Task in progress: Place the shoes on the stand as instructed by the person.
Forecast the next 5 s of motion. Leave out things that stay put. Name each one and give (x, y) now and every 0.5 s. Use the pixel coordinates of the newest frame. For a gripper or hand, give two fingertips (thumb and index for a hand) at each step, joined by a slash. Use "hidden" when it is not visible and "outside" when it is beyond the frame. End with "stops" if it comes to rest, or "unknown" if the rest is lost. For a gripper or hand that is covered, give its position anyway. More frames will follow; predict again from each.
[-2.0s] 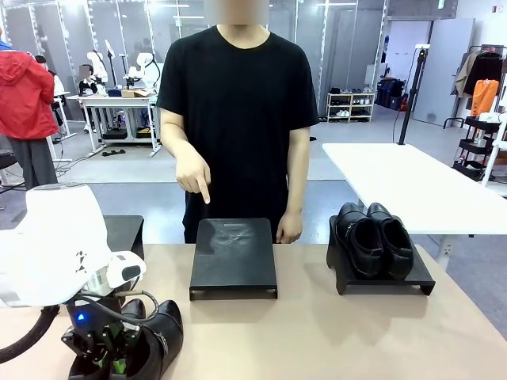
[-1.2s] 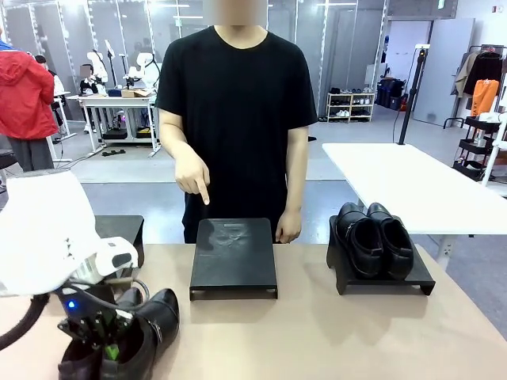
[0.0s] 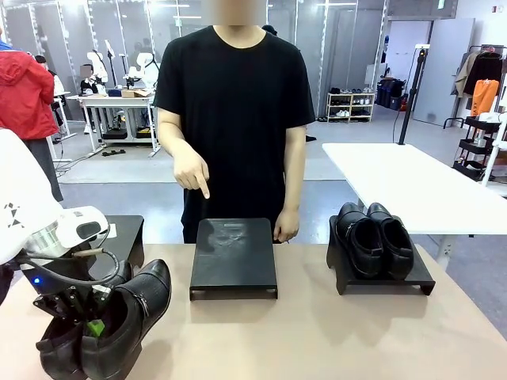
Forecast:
black leather shoe: (82, 326) (108, 298) (145, 261) (178, 248) (198, 239) (207, 230) (213, 234) (219, 241) stops
black leather shoe: (124, 322) (151, 295) (185, 260) (218, 247) (236, 238) (242, 230) (246, 234) (251, 241) stops
hand on the left: (208, 180)/(208, 198) (208, 180)/(208, 197) (211, 179)/(212, 197) (215, 180)/(216, 198) (215, 182)/(216, 200) (213, 190)/(212, 208) (214, 206)/(211, 219) (215, 222)/(211, 231) (212, 226)/(206, 234) (208, 230)/(204, 237) (204, 232)/(198, 238)
hand on the right: (275, 239)/(280, 242) (274, 239)/(280, 242) (276, 238)/(282, 242) (277, 238)/(283, 241) (277, 237)/(284, 241) (278, 237)/(284, 241) (283, 238)/(289, 241) (288, 238)/(294, 242) (292, 237)/(298, 240) (293, 237)/(299, 240) (286, 238)/(292, 241)
robot's left gripper: (98, 332)/(94, 332) (118, 310)/(114, 310) (161, 267)/(158, 267) (197, 251)/(193, 251) (217, 243)/(214, 243) (224, 235)/(221, 235) (231, 239)/(228, 239) (236, 245)/(233, 245) (236, 247)/(227, 246) (247, 243)/(216, 241) (246, 237)/(213, 236)

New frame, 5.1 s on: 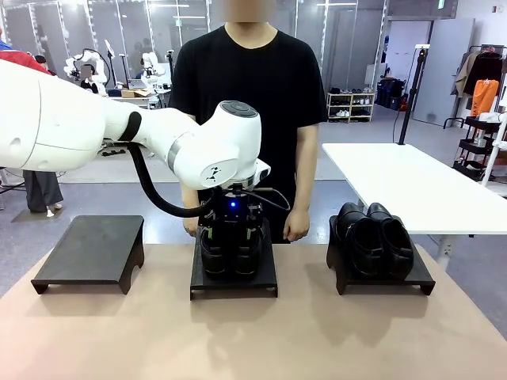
hand on the left: (203, 233)/(197, 238) (198, 236)/(193, 241) stops
robot's left gripper: (246, 237)/(212, 235) (247, 237)/(212, 235) (247, 237)/(212, 235) (247, 237)/(212, 235) (247, 223)/(212, 219) (217, 182)/(181, 184) (129, 167)/(100, 187) (57, 201)/(43, 233) outside outside outside

